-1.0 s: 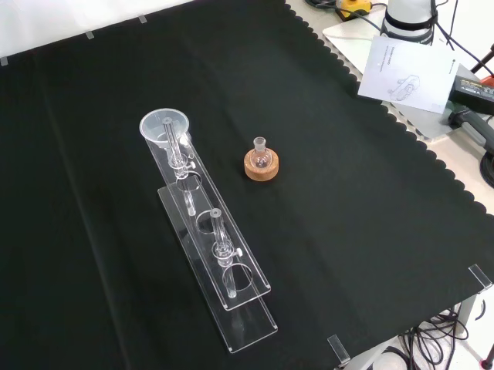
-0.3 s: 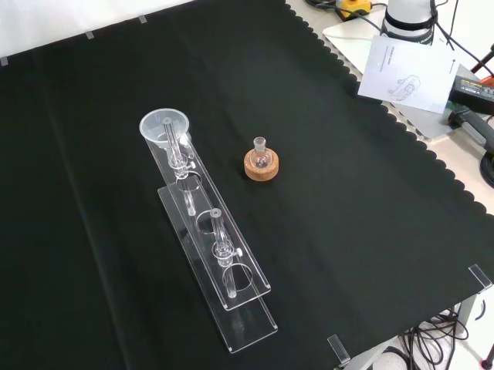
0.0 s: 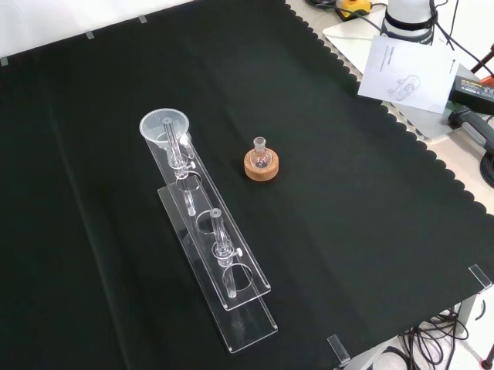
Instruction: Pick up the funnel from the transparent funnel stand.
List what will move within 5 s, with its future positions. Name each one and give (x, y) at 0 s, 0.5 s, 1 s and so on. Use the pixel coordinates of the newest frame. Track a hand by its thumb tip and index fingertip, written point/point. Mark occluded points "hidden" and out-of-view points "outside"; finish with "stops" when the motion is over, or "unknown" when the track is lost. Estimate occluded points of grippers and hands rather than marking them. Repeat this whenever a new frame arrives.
robot hand: outside outside outside (213, 49)/(151, 41) (211, 61)/(144, 50) (205, 97)/(134, 90) (207, 123)/(132, 122) (208, 134)/(132, 135) (204, 139)/(129, 141) (201, 140)/(128, 143) (200, 138)/(130, 143)

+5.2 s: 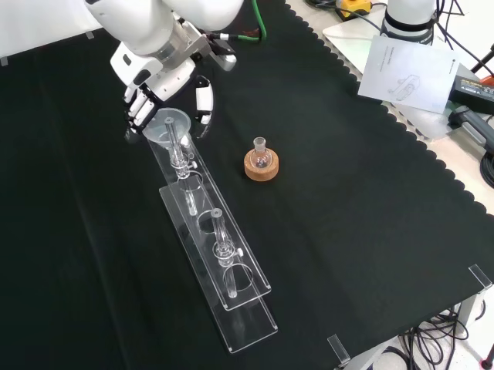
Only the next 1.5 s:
translucent plastic funnel: (168, 131) (171, 118) (174, 104) (186, 77)
robot hand: (199, 138)/(131, 143) (202, 126)/(134, 127) (204, 115)/(137, 111) (216, 89)/(147, 80)

